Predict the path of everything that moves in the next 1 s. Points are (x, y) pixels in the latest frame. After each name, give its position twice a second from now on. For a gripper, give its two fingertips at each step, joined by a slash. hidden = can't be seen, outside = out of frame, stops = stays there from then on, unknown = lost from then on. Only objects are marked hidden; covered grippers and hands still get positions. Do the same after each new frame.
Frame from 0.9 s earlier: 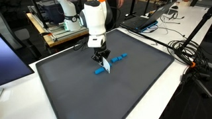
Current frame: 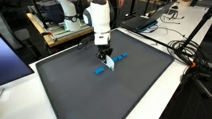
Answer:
white dough scraper: (109, 62) (111, 55) (112, 47)
gripper: (106, 63)/(106, 63) (109, 60)/(109, 60) (109, 49)/(110, 49)

